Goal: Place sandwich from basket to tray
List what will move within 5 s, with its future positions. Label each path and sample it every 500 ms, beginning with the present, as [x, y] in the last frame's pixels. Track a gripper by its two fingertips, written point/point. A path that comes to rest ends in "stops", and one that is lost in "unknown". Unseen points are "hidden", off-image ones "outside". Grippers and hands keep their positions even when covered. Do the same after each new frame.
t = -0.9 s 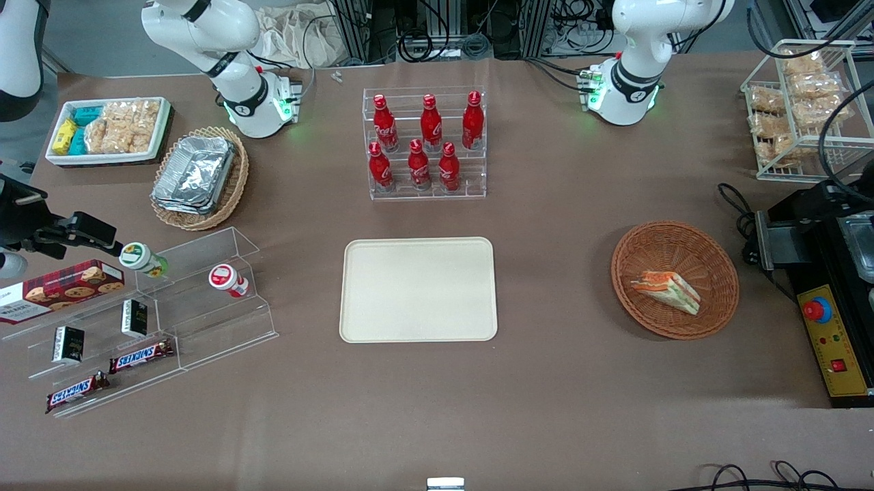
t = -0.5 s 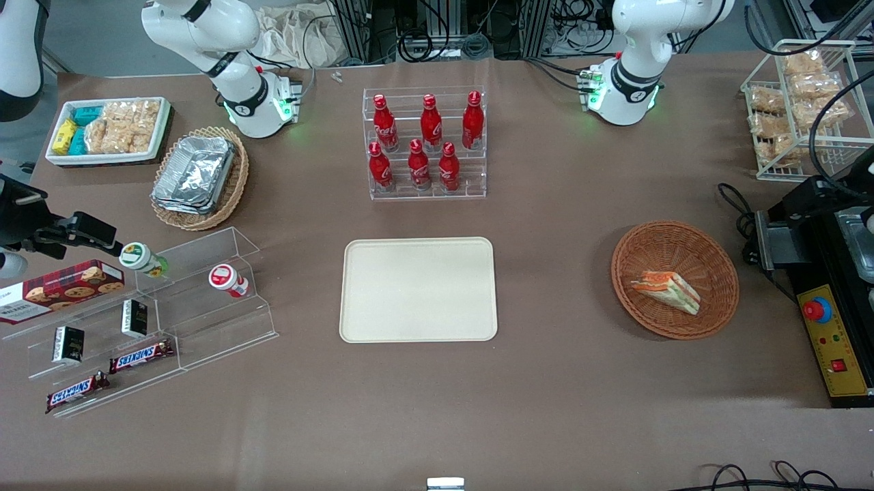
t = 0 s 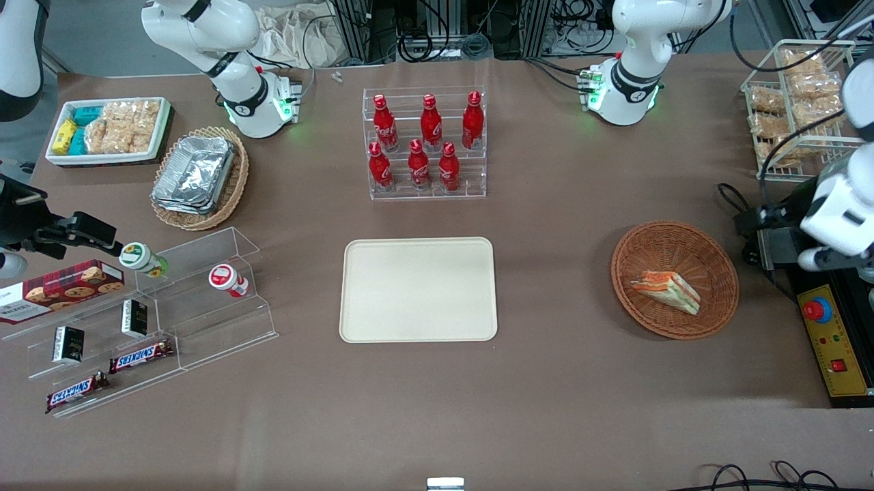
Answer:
wrapped triangular sandwich: [668, 291] [668, 291] [668, 291] [668, 291] [668, 291] [670, 288] [690, 266] [678, 248] [618, 239] [543, 258] [477, 276]
gripper: [737, 233]/[789, 226] [699, 274]/[732, 250] [683, 294]/[702, 263] [676, 302]/[692, 269] [670, 301]/[684, 269] [675, 294]/[679, 282] [701, 276]/[704, 268] [704, 256]/[708, 249] [614, 235]/[620, 231] [507, 244]/[517, 242] [473, 266]/[480, 266]

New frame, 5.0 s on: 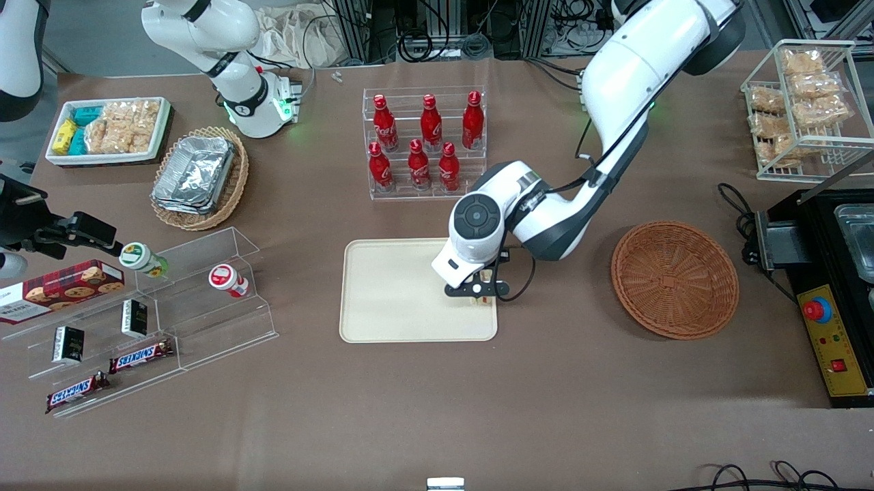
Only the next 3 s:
gripper: [473, 267]/[480, 266] [466, 268]/[487, 269] [489, 269]/[530, 266] [597, 255]/[648, 251] [670, 235]/[725, 224] [688, 238]/[743, 224] [717, 237]/[771, 225]

